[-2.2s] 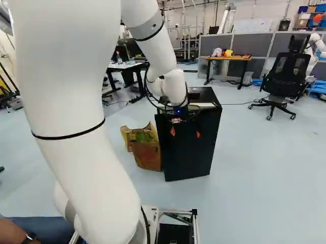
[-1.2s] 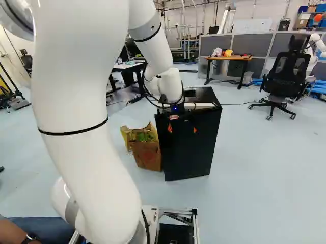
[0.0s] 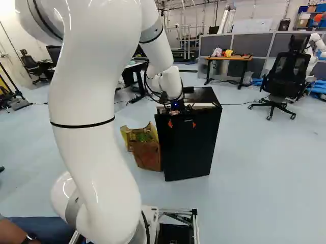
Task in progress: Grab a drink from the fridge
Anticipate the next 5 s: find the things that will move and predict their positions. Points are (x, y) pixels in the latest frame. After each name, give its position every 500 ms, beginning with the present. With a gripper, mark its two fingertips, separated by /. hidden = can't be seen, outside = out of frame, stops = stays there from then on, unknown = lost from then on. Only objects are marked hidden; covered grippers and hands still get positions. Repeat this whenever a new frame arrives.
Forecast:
gripper: (171, 127)/(194, 127) (171, 126)/(194, 126) (171, 125)/(194, 124) (172, 123)/(194, 122) (172, 121)/(194, 120) (172, 120)/(194, 119) (172, 119)/(194, 118) (173, 118)/(194, 117) (172, 119)/(194, 118) (170, 118)/(193, 117) (168, 114)/(191, 114)

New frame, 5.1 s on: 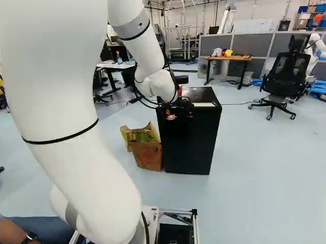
gripper: (168, 113)/(191, 113) (167, 104)/(189, 105) (166, 95)/(188, 96) (167, 91)/(188, 91) (169, 90)/(189, 91) (170, 90)/(189, 91) (170, 90)/(189, 90) (171, 90)/(189, 90) stops

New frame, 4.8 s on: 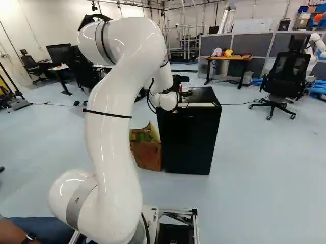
red soda can: (179, 91) (179, 91) (181, 90) (181, 88) (179, 88) (177, 88) (172, 89) (165, 93) (158, 102) (151, 111) (148, 117)
gripper: (171, 90)/(189, 91) (175, 91)/(186, 91) (176, 90)/(185, 90) (177, 88)/(185, 88) (175, 87)/(184, 88) (173, 87)/(182, 88) (167, 89)/(176, 89) (159, 93)/(170, 93) (152, 101)/(163, 102) (145, 110)/(156, 111) (142, 116)/(154, 117)

